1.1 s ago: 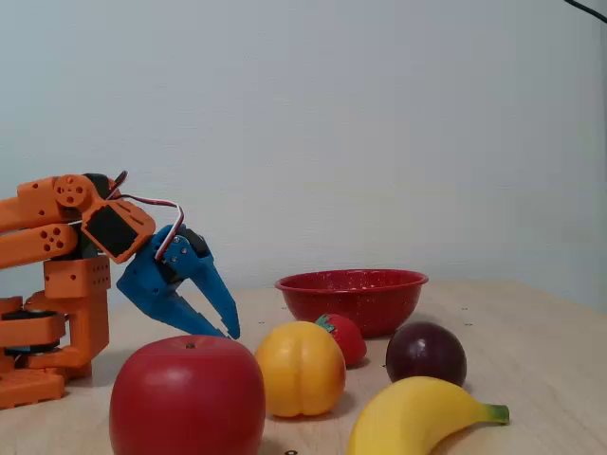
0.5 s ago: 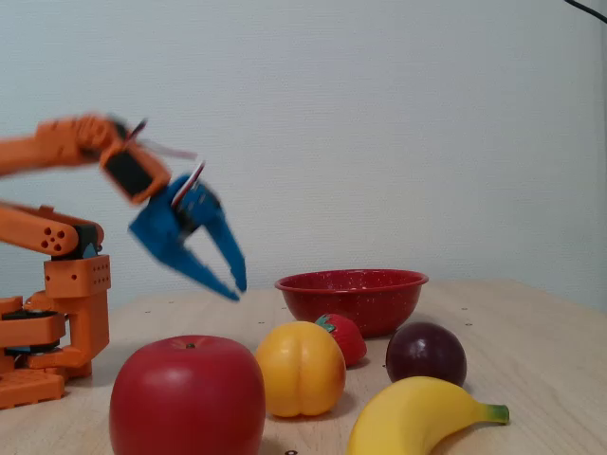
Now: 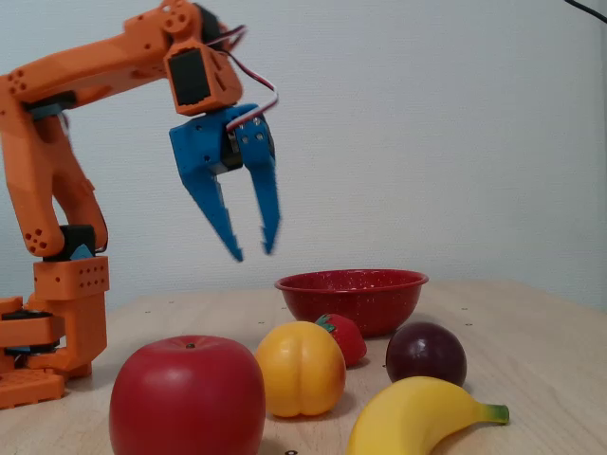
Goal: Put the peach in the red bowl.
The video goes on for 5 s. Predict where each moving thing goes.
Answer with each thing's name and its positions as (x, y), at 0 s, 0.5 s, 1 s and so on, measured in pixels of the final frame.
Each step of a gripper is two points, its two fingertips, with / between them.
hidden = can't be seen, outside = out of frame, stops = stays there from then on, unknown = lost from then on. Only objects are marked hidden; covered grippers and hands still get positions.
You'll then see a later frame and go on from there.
yellow-orange peach: (300, 369) (300, 369) (300, 369) (298, 369) (294, 370) (308, 312) (337, 167) (322, 160) (345, 257) (352, 286) (326, 295)
blue robot gripper: (240, 261)/(268, 254) (240, 306)/(305, 299) (239, 350)/(341, 344) (238, 379)/(360, 374) (236, 382)/(351, 379) (255, 332)/(363, 317) (298, 204)/(386, 162) (302, 190)/(350, 150) (305, 261)/(363, 234) (308, 225)/(342, 202) (284, 211)/(291, 203)

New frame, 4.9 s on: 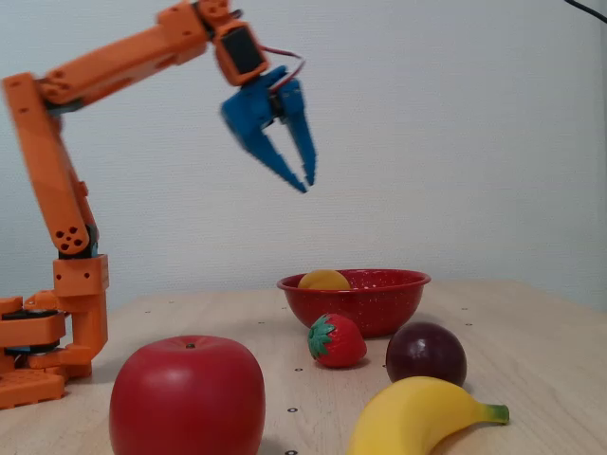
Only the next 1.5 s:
yellow-orange peach: (323, 296) (341, 294) (359, 294) (355, 295)
blue robot gripper: (304, 192)/(311, 185) (242, 272)/(249, 264) (220, 340)/(227, 334) (224, 342)/(232, 338)

